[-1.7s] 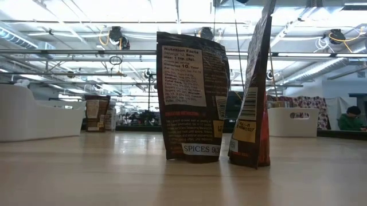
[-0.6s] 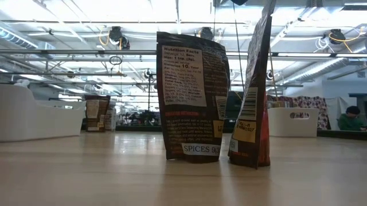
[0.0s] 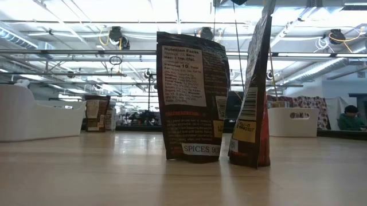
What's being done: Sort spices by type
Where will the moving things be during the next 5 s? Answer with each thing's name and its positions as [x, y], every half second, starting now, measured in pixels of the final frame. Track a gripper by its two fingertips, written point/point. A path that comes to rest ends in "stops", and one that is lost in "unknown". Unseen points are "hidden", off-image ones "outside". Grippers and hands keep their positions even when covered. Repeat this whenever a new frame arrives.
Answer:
spice jar with dark green label: hidden hidden hidden hidden [99, 34] [131, 56] [138, 92] [138, 106] [137, 112] stops
robot's left gripper: outside outside outside outside [92, 30]/[65, 2] [140, 53]/[130, 42] [139, 86]/[137, 78] [142, 98]/[138, 93] [140, 101]/[134, 96] [140, 90]/[134, 84] [128, 58]/[126, 50]
robot's right gripper: outside outside outside outside [224, 7]/[224, 7] outside [210, 20]/[210, 20] [211, 55]/[211, 55] [209, 52]/[209, 52] [206, 49]/[206, 49] [185, 42]/[185, 42]

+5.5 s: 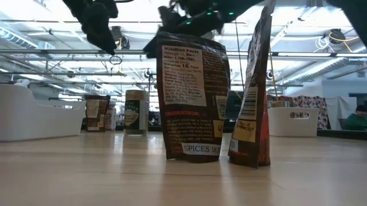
spice jar with dark green label: [136, 113] [136, 113] [136, 113] [136, 113] [136, 111] hidden hidden hidden hidden [279, 104] [277, 111]
robot's left gripper: [115, 56]/[116, 49] [115, 56]/[115, 49] [115, 56]/[115, 49] [115, 56]/[115, 49] [115, 56]/[115, 49] [114, 56]/[115, 49] [116, 55]/[119, 47] [119, 54]/[124, 47] [124, 63]/[129, 57] [125, 63]/[130, 57] [128, 61]/[133, 54]
robot's right gripper: [144, 50]/[147, 54] [131, 77]/[144, 84] [125, 90]/[140, 97] [125, 97]/[138, 102] [127, 97]/[136, 101] [148, 64]/[154, 71] [200, 45]/[201, 52] [252, 62]/[256, 67] [270, 74]/[276, 77] [270, 92]/[277, 94] [267, 103]/[274, 104]

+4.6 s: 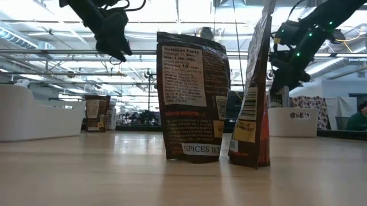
spice jar with dark green label: [278, 106] [277, 113] [276, 116] stops
robot's left gripper: [126, 62]/[132, 55] [128, 61]/[133, 54] [128, 61]/[133, 54] [128, 61]/[133, 54] [131, 58]/[136, 50] [140, 53]/[144, 45] [164, 59]/[164, 48] [175, 56]/[172, 46] [176, 51]/[170, 36] [176, 45]/[172, 21] [172, 27]/outside
robot's right gripper: [270, 94]/[277, 96] [268, 105]/[274, 106] [267, 105]/[275, 107] [259, 90]/[268, 93] [237, 57]/[244, 65] [218, 35]/[221, 49] [212, 28]/[216, 50] [214, 9]/[221, 38] [201, 7]/[216, 41] outside/[224, 33] outside/[230, 10]

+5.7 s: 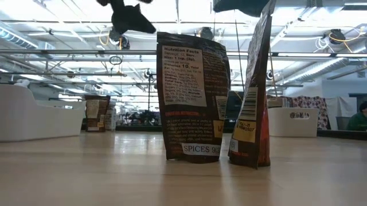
robot's left gripper: [155, 31]/[150, 2] [140, 51]/[129, 38] [154, 60]/[149, 49] [168, 64]/[175, 49] [173, 70]/[183, 55] [180, 65]/[186, 51] [183, 77]/[191, 65] [174, 83]/[183, 72] [169, 86]/[181, 75] [165, 88]/[179, 76] [160, 90]/[176, 79]
robot's right gripper: outside/[215, 8] outside/[185, 22] [177, 10]/[192, 39] [222, 40]/[223, 54] [225, 38]/[230, 52] [234, 39]/[242, 55] [244, 42]/[253, 56] [247, 43]/[255, 57] [248, 44]/[254, 57] [247, 46]/[253, 58] [246, 47]/[252, 58]

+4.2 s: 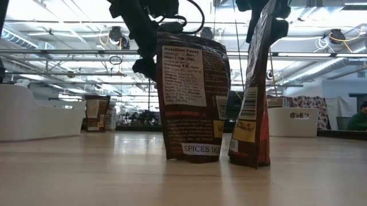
robot's left gripper: [166, 87]/[179, 76] [161, 89]/[176, 78] [160, 90]/[176, 79] [168, 86]/[184, 73] [175, 87]/[190, 73] [176, 90]/[193, 75] [174, 99]/[192, 84] [172, 100]/[187, 89] [169, 100]/[177, 94] [172, 96]/[172, 96] [173, 89]/[173, 89]
robot's right gripper: [248, 44]/[254, 57] [247, 47]/[252, 58] [246, 48]/[252, 58] [249, 49]/[253, 59] [251, 48]/[256, 60] [257, 50]/[259, 61] [257, 50]/[259, 61] [257, 50]/[259, 61] [256, 50]/[259, 61] [254, 53]/[258, 62] [253, 52]/[257, 62]

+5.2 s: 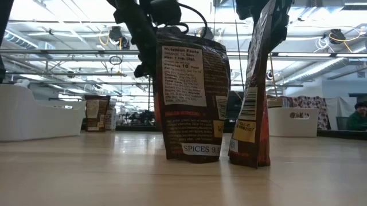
brown and orange seasoning pouch: [169, 104] [166, 90] [166, 74] [170, 70] hidden hidden hidden hidden hidden hidden hidden
robot's left gripper: [171, 88]/[171, 88] [166, 78]/[166, 78] [165, 61]/[165, 61] [177, 64]/[177, 64] [184, 80]/[184, 80] [177, 95]/[177, 95] [176, 97]/[176, 97] [176, 97]/[176, 98] [173, 93]/[173, 94] [170, 78]/[169, 78] [171, 86]/[170, 85]
robot's right gripper: [252, 53]/[257, 62] [248, 52]/[254, 62] [226, 42]/[234, 54] [207, 38]/[211, 43] [209, 44]/[209, 44] [210, 45]/[210, 45] [210, 46]/[210, 46] [210, 44]/[210, 44] [213, 45]/[213, 45] [216, 37]/[216, 37] [218, 35]/[218, 35]

